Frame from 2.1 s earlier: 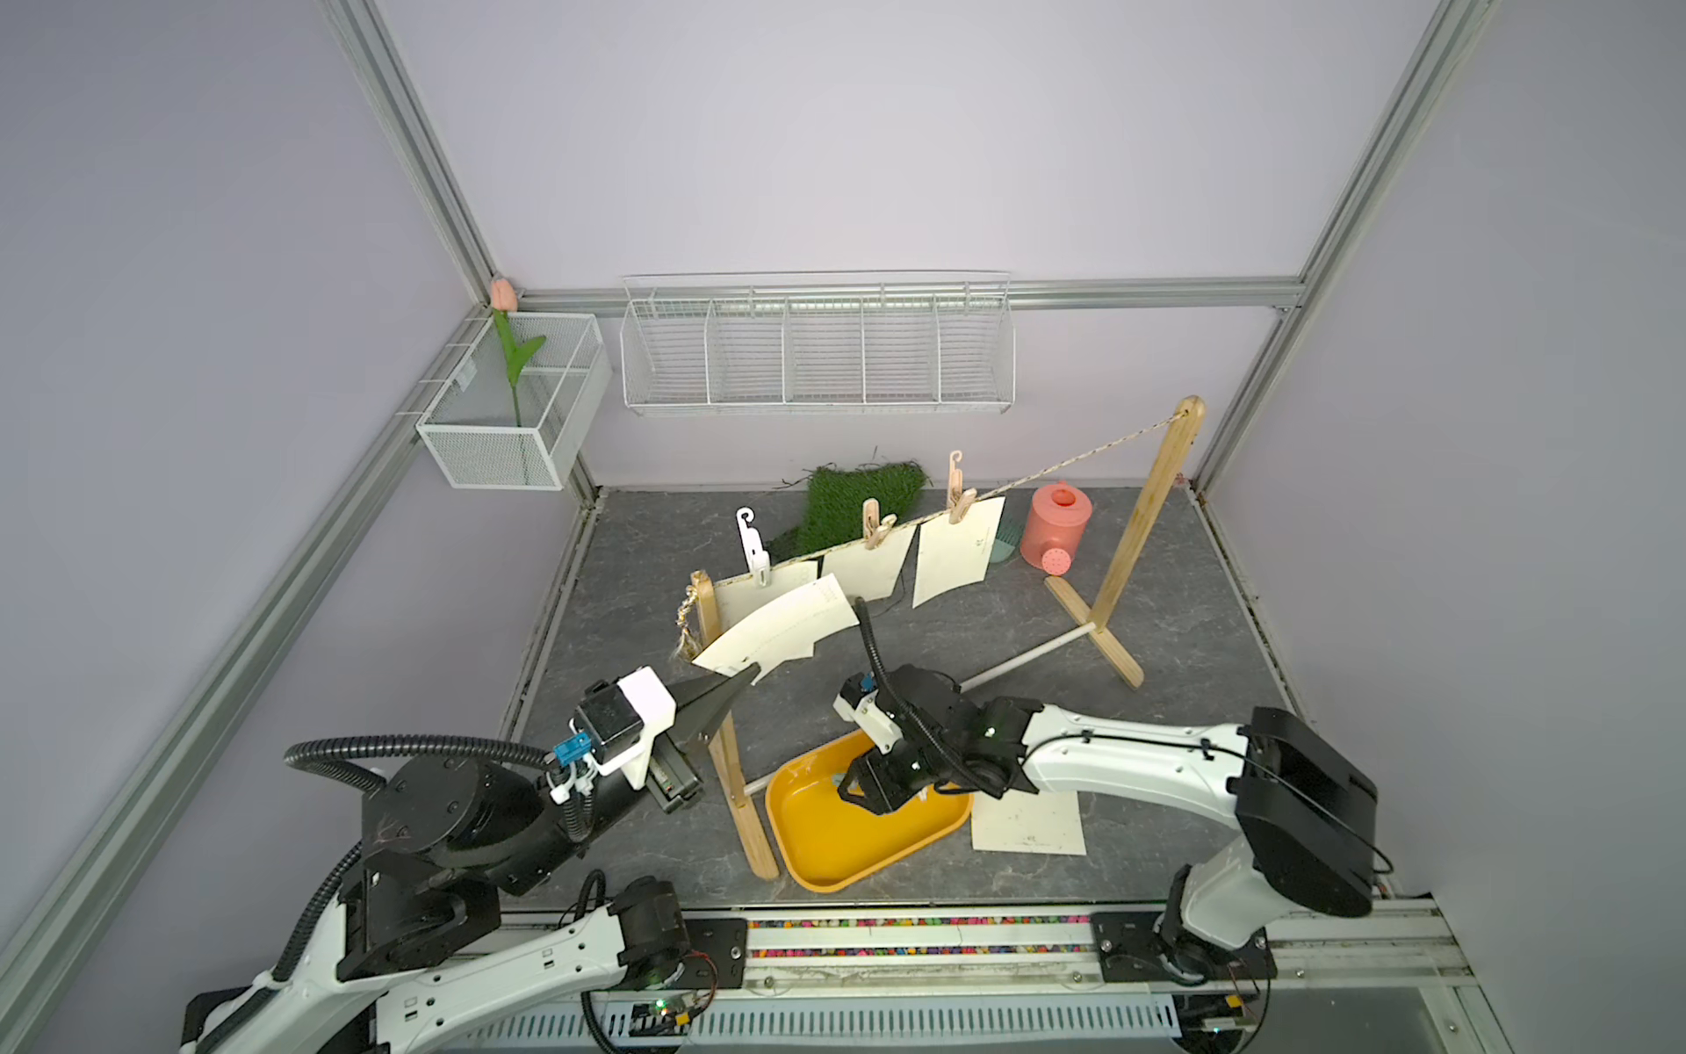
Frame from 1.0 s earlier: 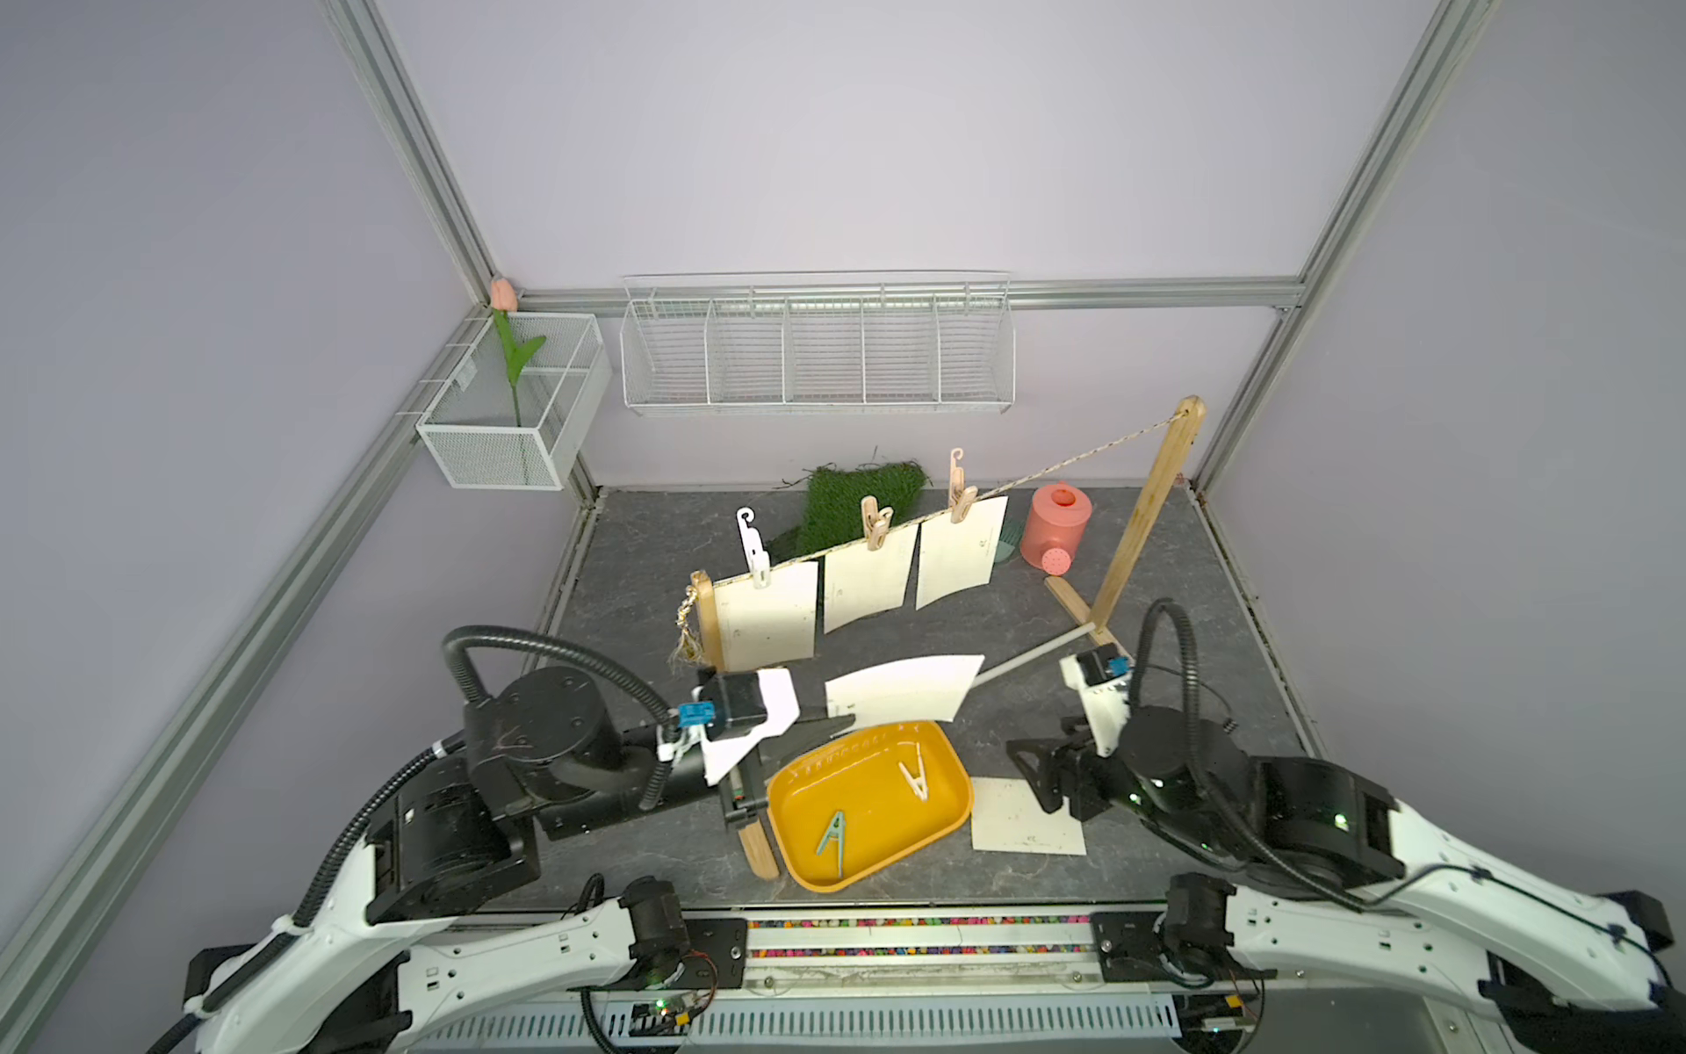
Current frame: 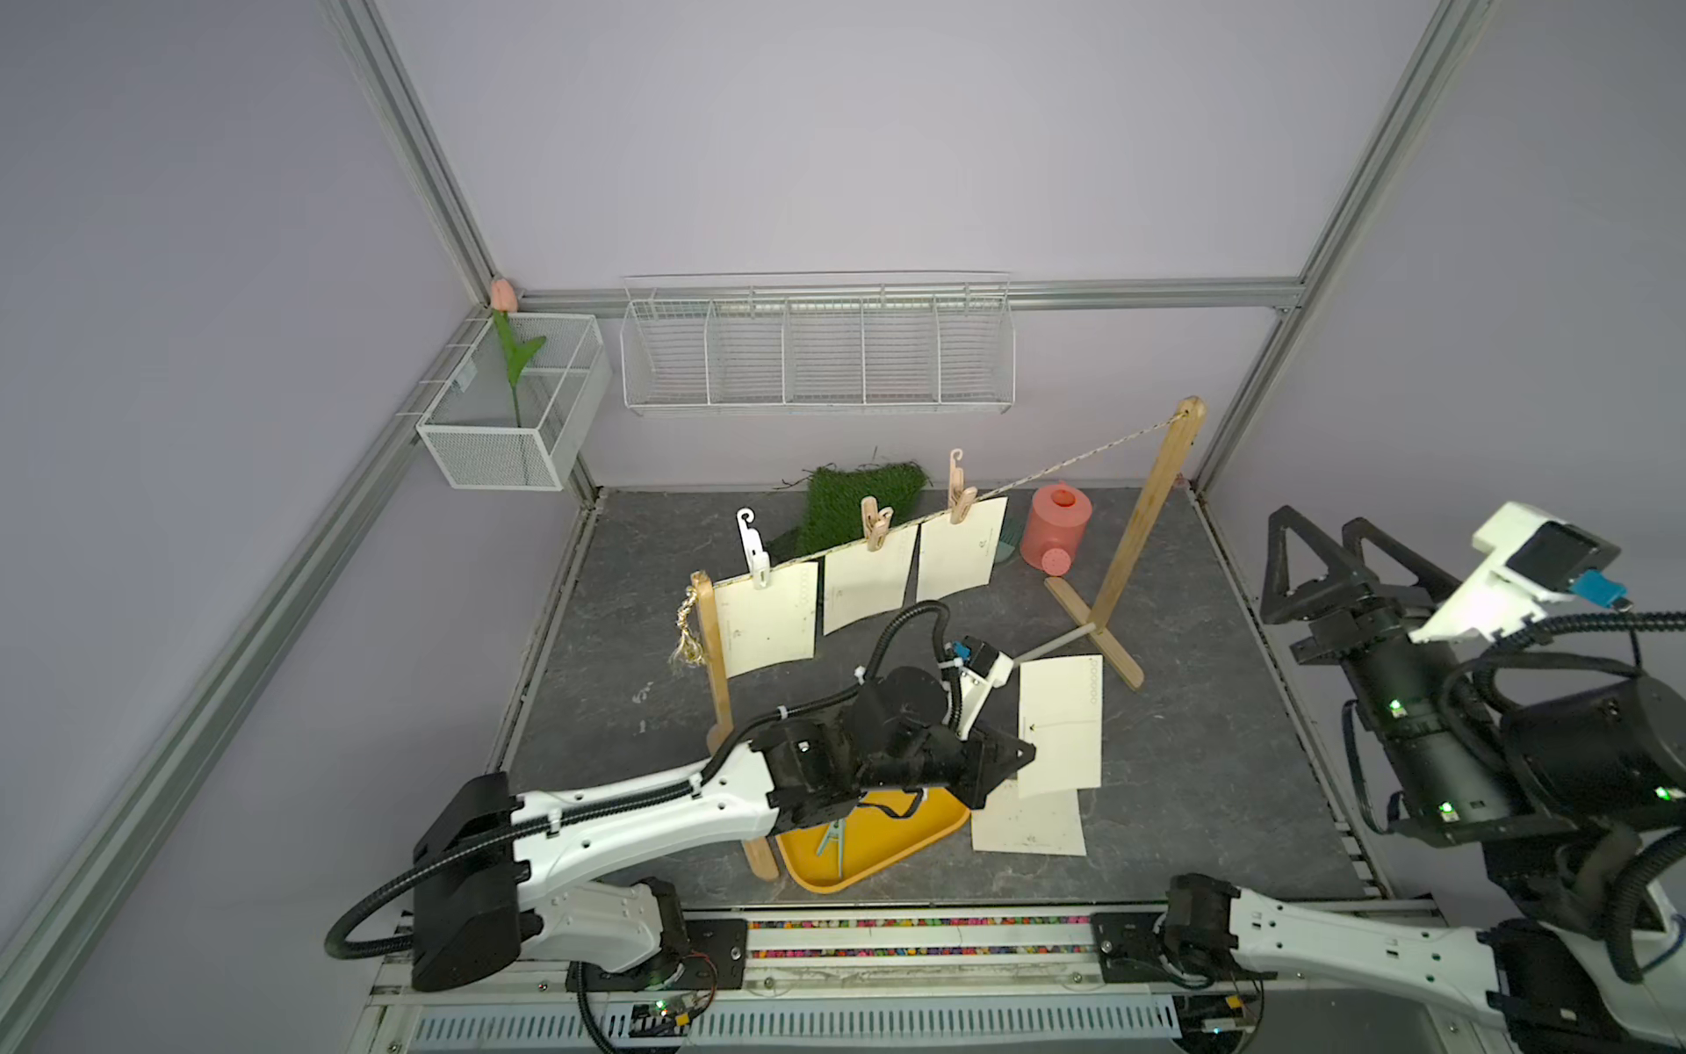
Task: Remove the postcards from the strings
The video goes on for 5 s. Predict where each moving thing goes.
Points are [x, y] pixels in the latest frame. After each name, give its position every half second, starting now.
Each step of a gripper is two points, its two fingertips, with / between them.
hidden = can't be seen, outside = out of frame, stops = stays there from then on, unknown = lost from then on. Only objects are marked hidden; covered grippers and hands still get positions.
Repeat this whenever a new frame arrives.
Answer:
cream postcard: [1059, 725] [1069, 750] [1080, 775] [1088, 796] stops
robot's left gripper: [1029, 750]/[1031, 752] [1078, 785]/[1080, 785] [1091, 807]/[1093, 806] [1084, 811]/[1092, 807] [1069, 803]/[1087, 792] [1051, 759]/[1077, 754] [955, 697]/[991, 750] [899, 618]/[939, 662] [880, 564]/[922, 604] [911, 548]/[947, 587] [913, 534]/[929, 553]
robot's right gripper: [1275, 511]/[1344, 521] [1266, 487]/[1338, 493] [1255, 490]/[1331, 493] [1245, 494]/[1323, 495] [1228, 496]/[1309, 496] [1193, 487]/[1275, 482] [1152, 534]/[1217, 513] [999, 503]/[1057, 498] [1041, 463]/[1070, 517] [988, 461]/[1017, 524] [985, 453]/[1013, 518]

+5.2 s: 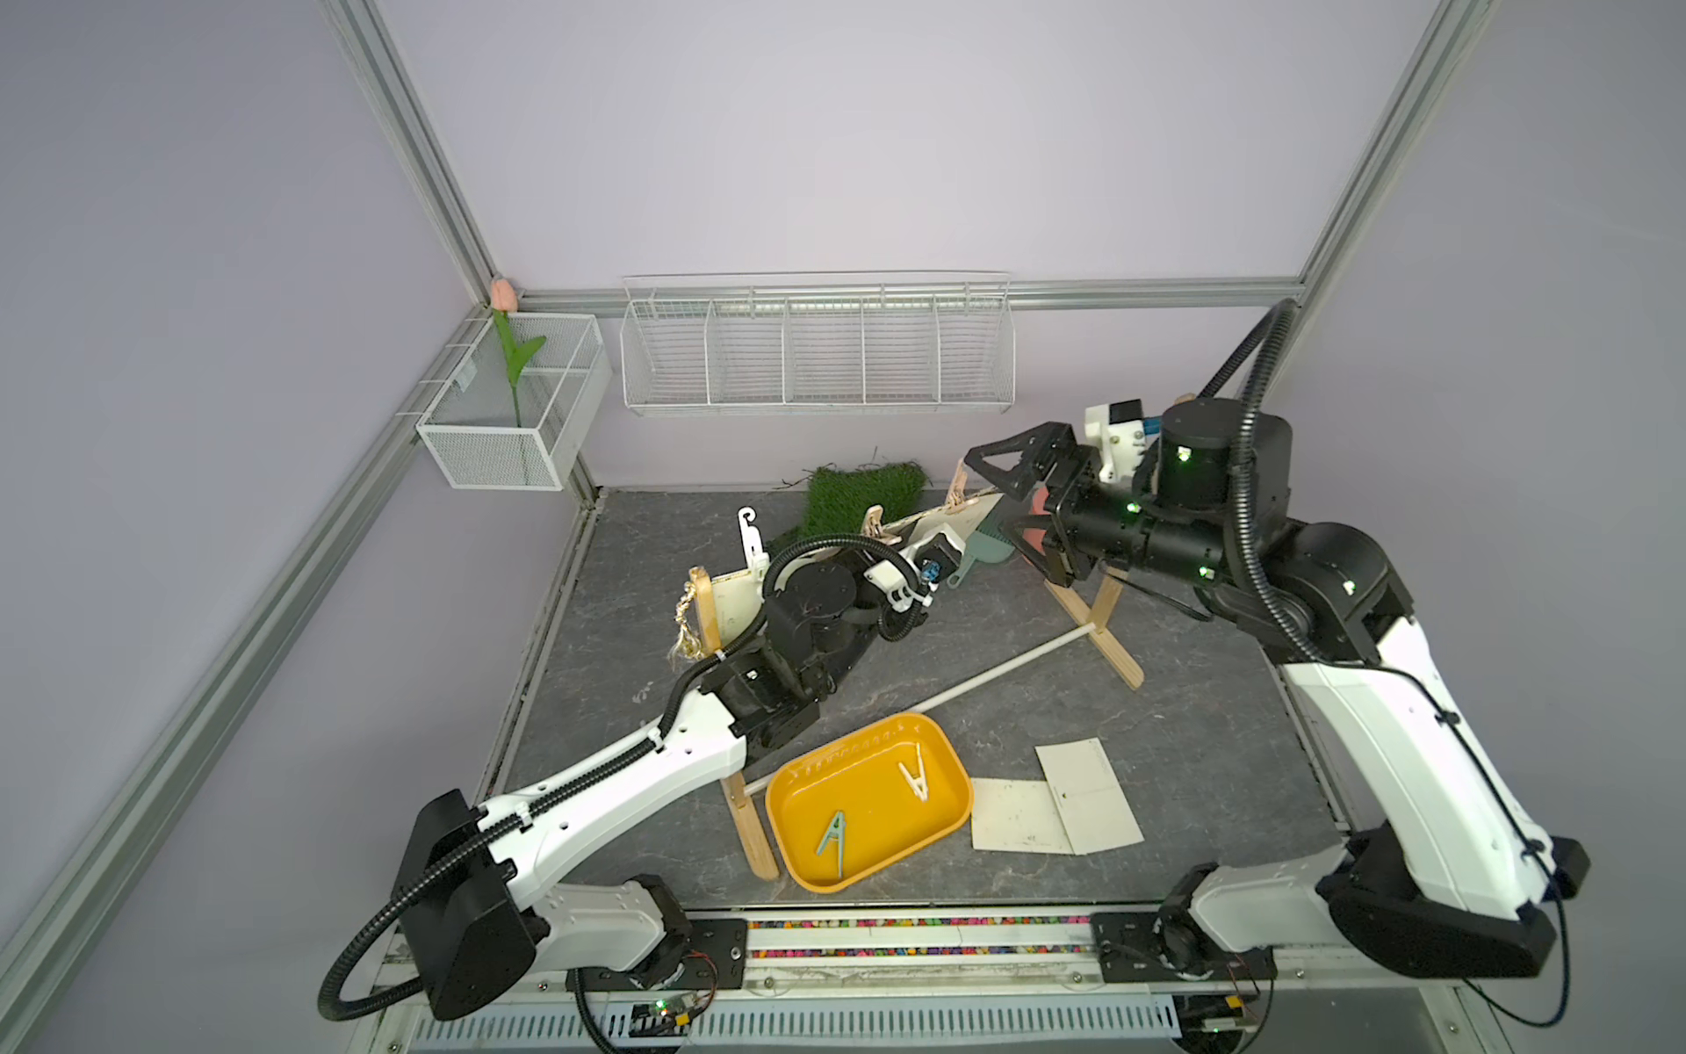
cream postcard: [951, 530] [939, 522] [927, 526] [912, 573] [896, 620] [904, 685] [906, 698] stops
pale pink clothespin: [956, 487] [959, 496] [962, 503] [963, 502] [964, 501] [1000, 492] [1066, 518] [1105, 599] [1077, 686] [933, 734] [909, 754]
robot's left gripper: [912, 524]/[926, 540] [908, 505]/[917, 515] [907, 503]/[915, 512] [906, 501]/[915, 509] [906, 500]/[914, 508] [909, 501]/[915, 508] [911, 514]/[942, 560] [951, 576]/[971, 657] [895, 618]/[927, 722] [843, 635]/[882, 743] [850, 632]/[893, 736]
robot's right gripper: [968, 456]/[999, 521] [951, 462]/[981, 520] [945, 475]/[967, 514] [949, 497]/[962, 518] [952, 501]/[963, 518] [985, 493]/[995, 509] [1048, 511]/[1057, 526] [1090, 603]/[1102, 610] [1061, 672]/[1074, 672] [908, 735]/[929, 725] [925, 715]/[973, 705]

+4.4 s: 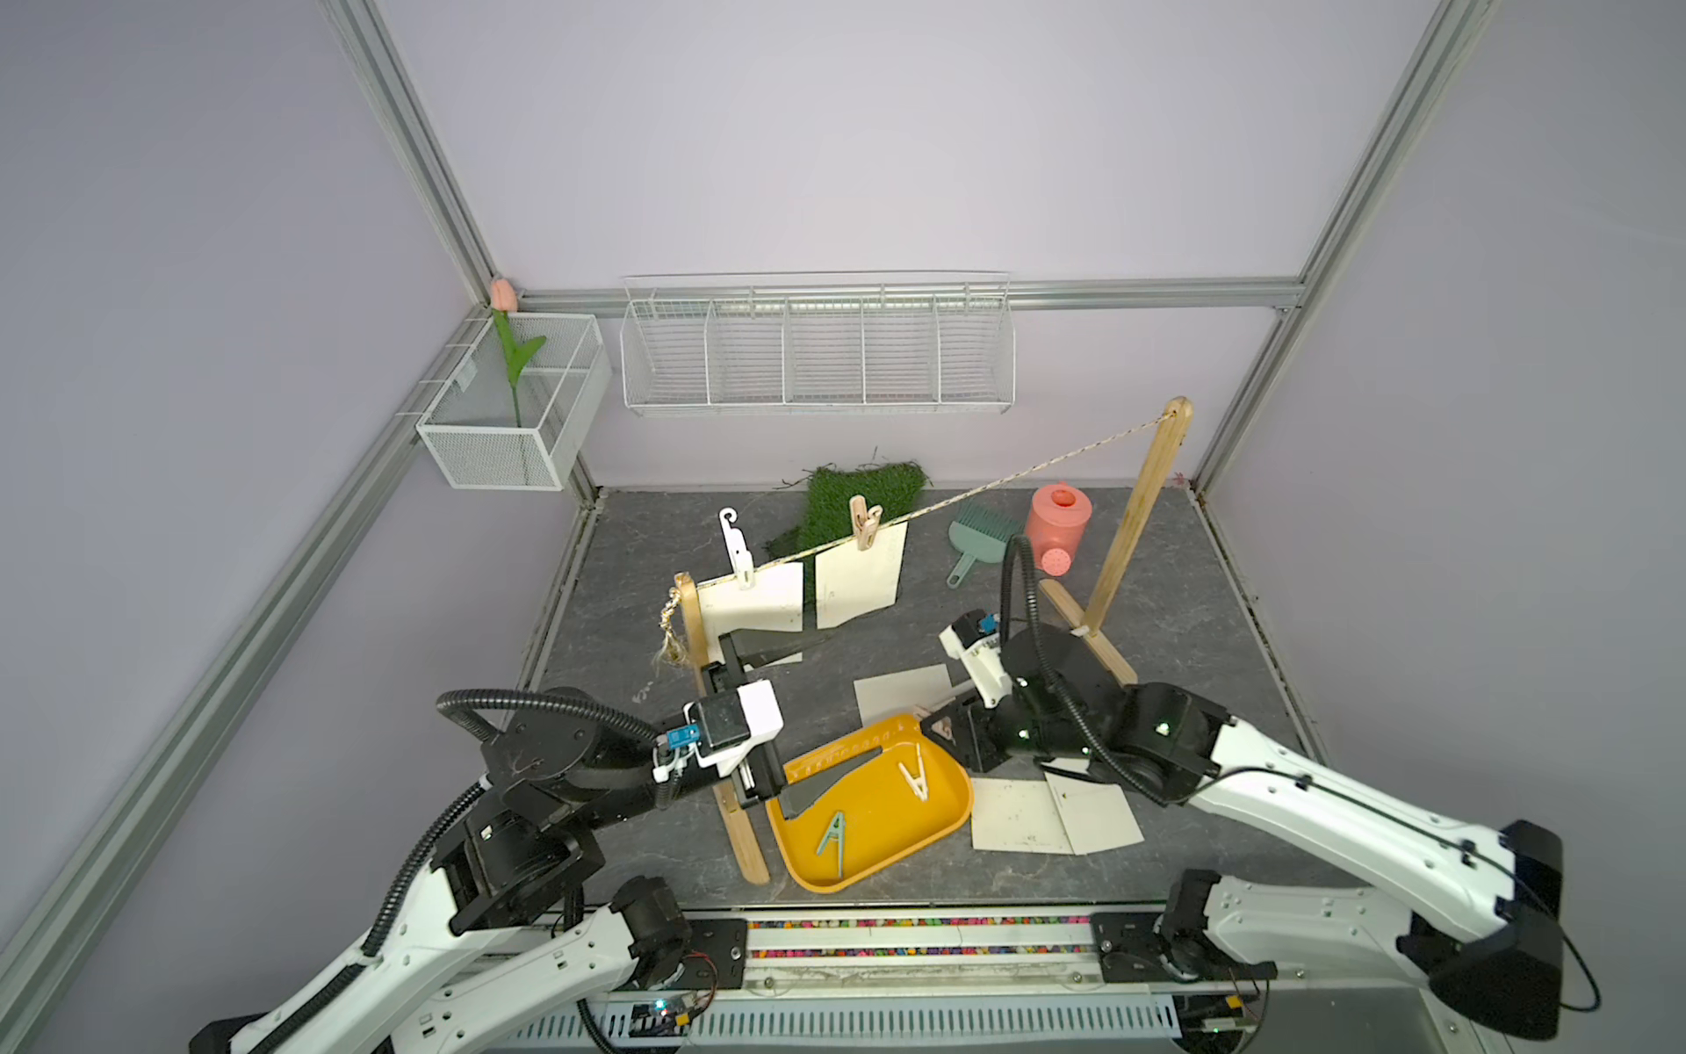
cream postcard: [906, 698] [906, 698] [906, 698] [906, 698] [905, 698] [904, 698] [919, 703] [946, 708] [956, 709] stops
pale pink clothespin: [938, 730] [914, 750] [889, 770] [875, 783] stops
robot's left gripper: [839, 630]/[879, 741] [842, 631]/[886, 737] [914, 656]/[945, 746] [910, 665]/[940, 755] [905, 673]/[935, 761] [907, 672]/[938, 759] [907, 672]/[938, 759] [906, 671]/[937, 759] stops
robot's right gripper: [921, 727]/[940, 718] [904, 728]/[948, 713] [1003, 714]/[1066, 723] [1000, 696]/[1061, 699] [959, 697]/[1016, 691] [948, 700]/[1004, 692] [967, 703]/[1024, 697] [1028, 721]/[1088, 718] [995, 685]/[1056, 679] [973, 701]/[1030, 692] [988, 713]/[1045, 706]

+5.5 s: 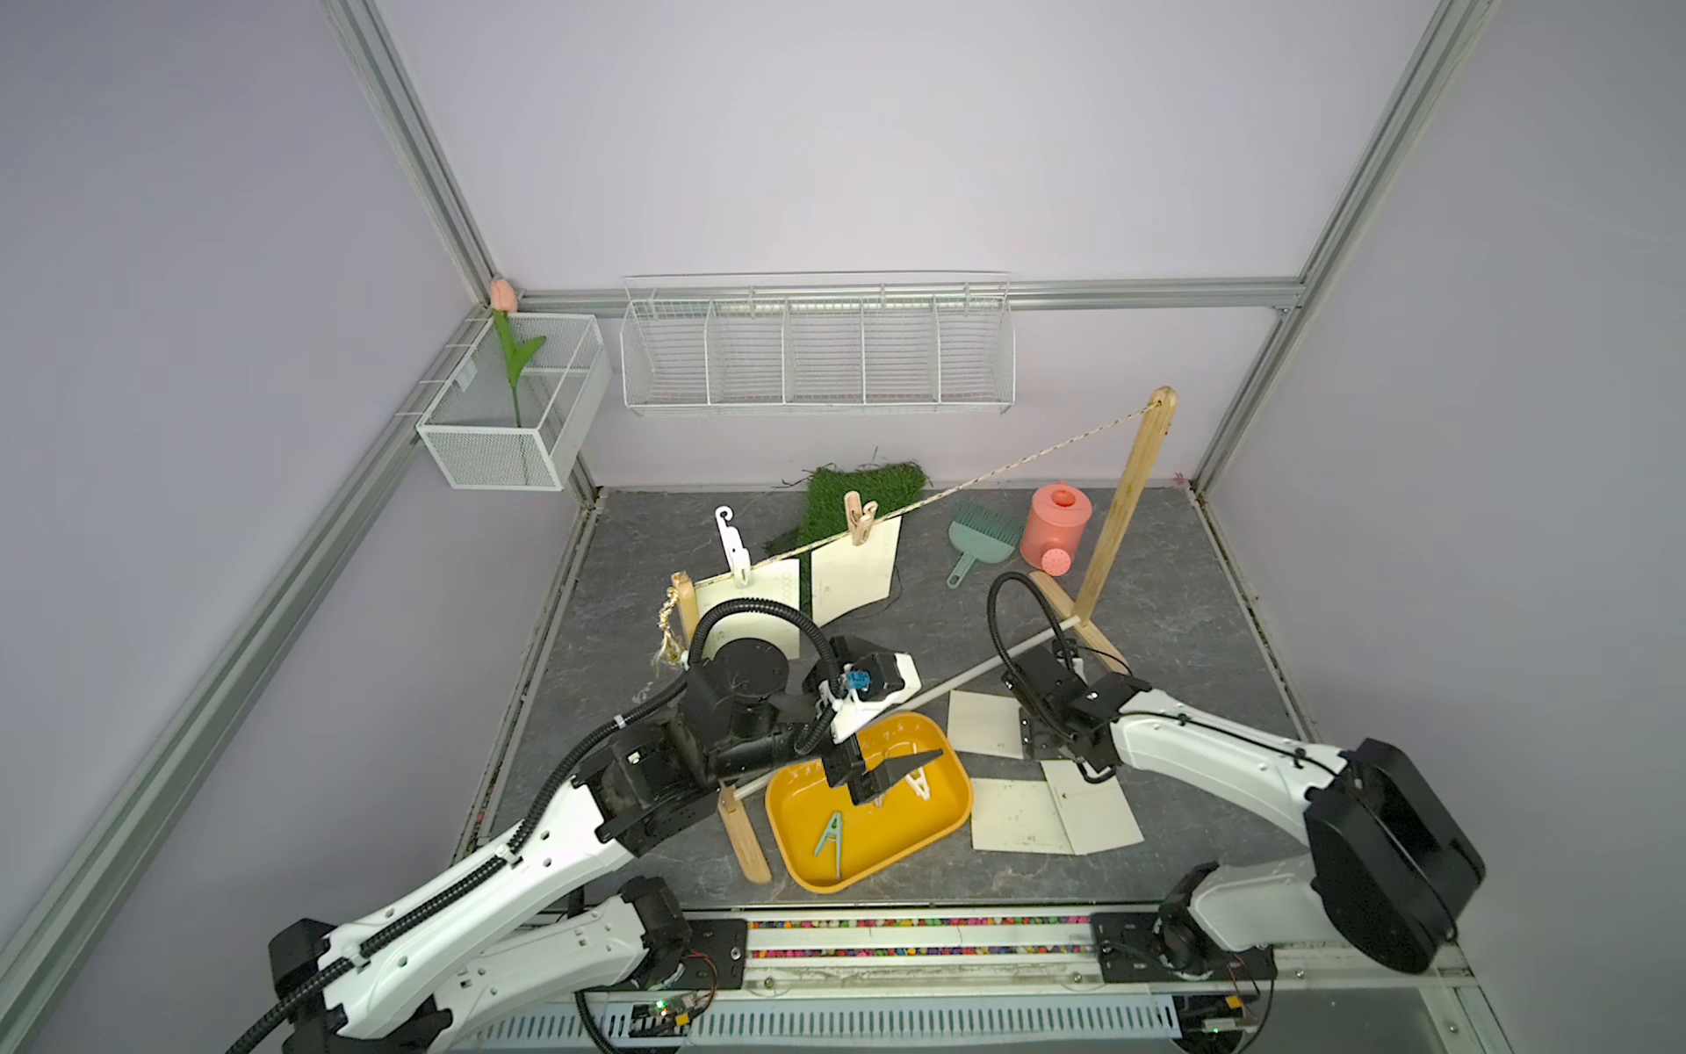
cream postcard: [1001, 727] [1001, 727] [1001, 727] [1020, 743] [1033, 751] stops
robot's left gripper: [904, 658]/[936, 749] [901, 657]/[934, 749] [899, 655]/[932, 748] [897, 654]/[929, 748] [894, 655]/[927, 750] [940, 697]/[951, 812] [927, 477]/[991, 608] [885, 435]/[953, 521] [845, 457]/[909, 532] [835, 474]/[889, 532] [831, 479]/[882, 533]
robot's right gripper: [1039, 732]/[1101, 730] [996, 700]/[1056, 693] [986, 715]/[1043, 707] [1010, 731]/[1069, 727] [1022, 725]/[1084, 720] [1004, 692]/[1059, 670] [930, 680]/[967, 644] [900, 672]/[922, 623] [890, 655]/[906, 602] [880, 649]/[894, 592] [876, 605]/[891, 553]

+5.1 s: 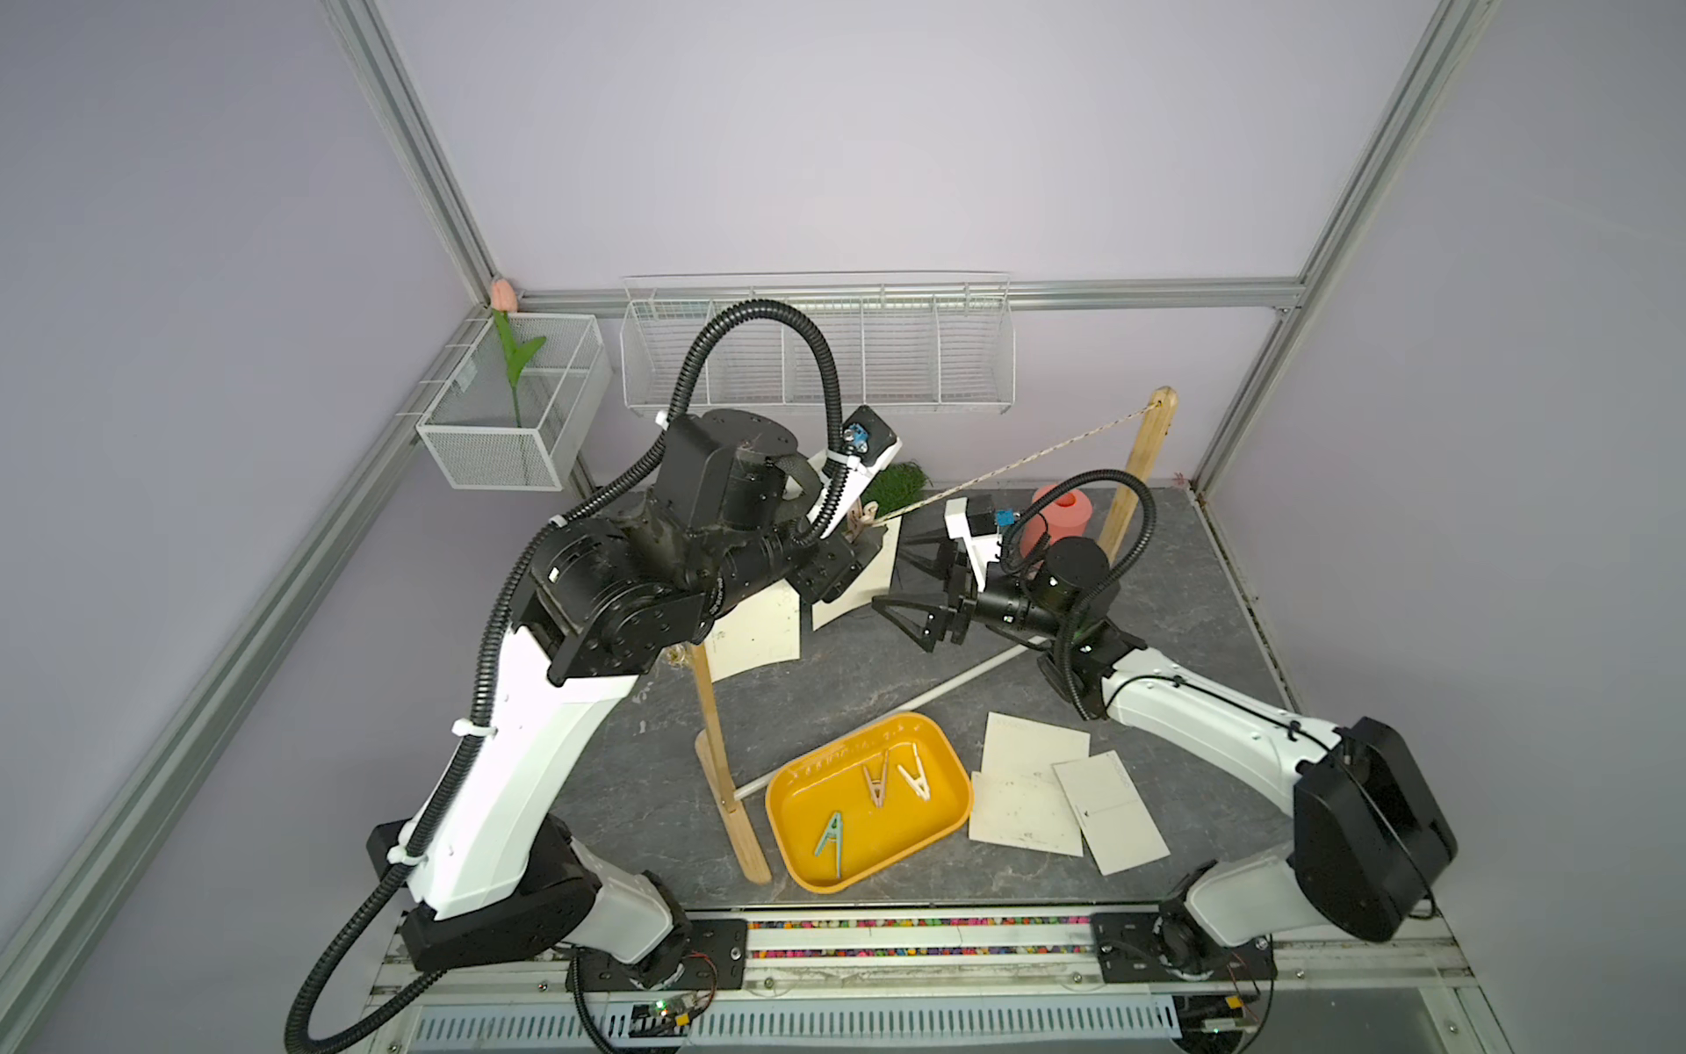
robot's left gripper: [829, 479]/[881, 533] [824, 477]/[876, 531] [820, 473]/[880, 534] [818, 462]/[886, 528] [832, 467]/[881, 516] [842, 478]/[869, 506] [854, 488]/[864, 500] [860, 484]/[866, 491] [839, 469]/[884, 516] [832, 436]/[903, 505] [852, 459]/[895, 504]
robot's right gripper: [871, 601]/[885, 548] [862, 585]/[863, 559] [861, 572]/[861, 569] [861, 575]/[861, 572] [861, 578]/[860, 576] [860, 578]/[860, 575] [861, 578]/[860, 575] [868, 573]/[868, 571] stops

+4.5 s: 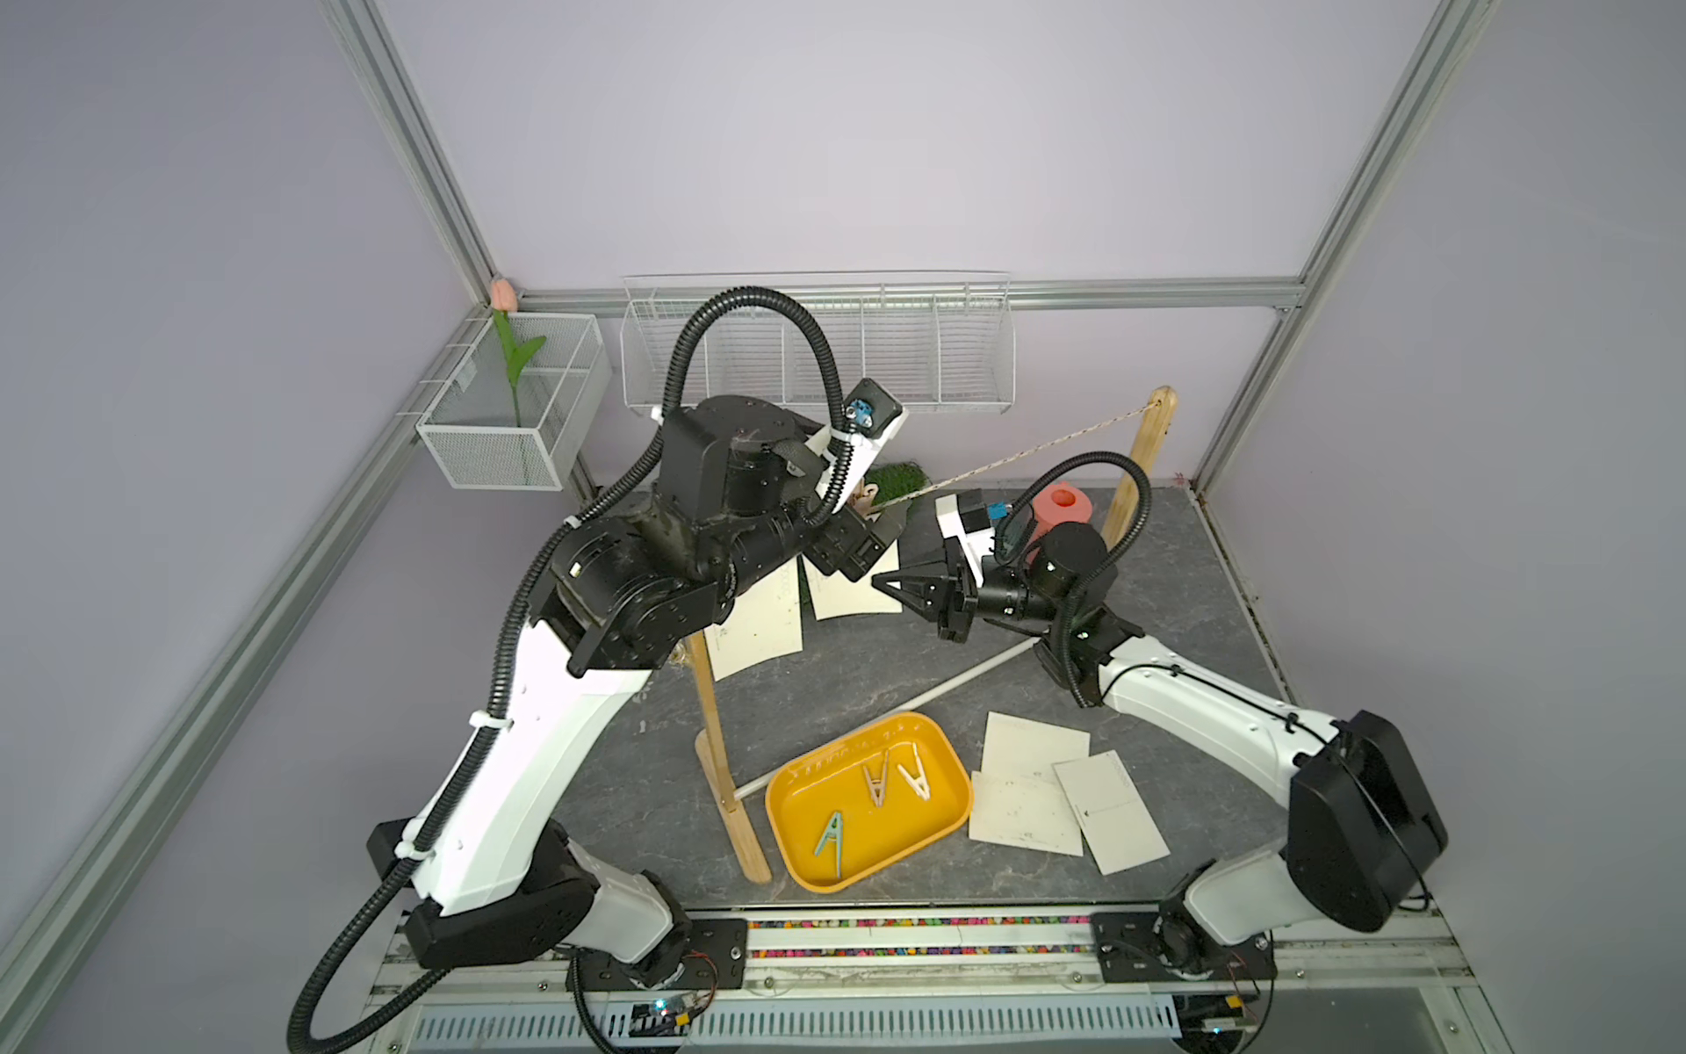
cream postcard: [851, 564] [853, 567] [853, 572] [853, 572] [856, 572] [856, 572] [854, 575] [852, 588] [849, 608] [866, 653] [915, 662]
pale pink clothespin: [859, 501] [861, 495] [859, 501] [859, 501] [861, 496] [864, 497] [864, 498] [860, 489] [852, 475] [839, 469] [831, 471]
robot's left gripper: [832, 436]/[903, 505] [852, 460]/[895, 504] [863, 479]/[877, 494] [858, 473]/[886, 503] [863, 477]/[897, 520] [876, 490]/[892, 514] [879, 496]/[891, 514] [875, 489]/[887, 505] [865, 469]/[878, 485] [848, 459]/[862, 475] [838, 452]/[853, 468]
robot's right gripper: [871, 581]/[871, 578] [874, 585]/[874, 582] [874, 586]/[874, 584] [873, 588]/[873, 585] [874, 588]/[874, 585] [875, 588]/[875, 585] [875, 591]/[875, 588] [873, 593]/[873, 590] [869, 615]/[869, 612] [881, 670]/[882, 668] [926, 682]/[927, 680]

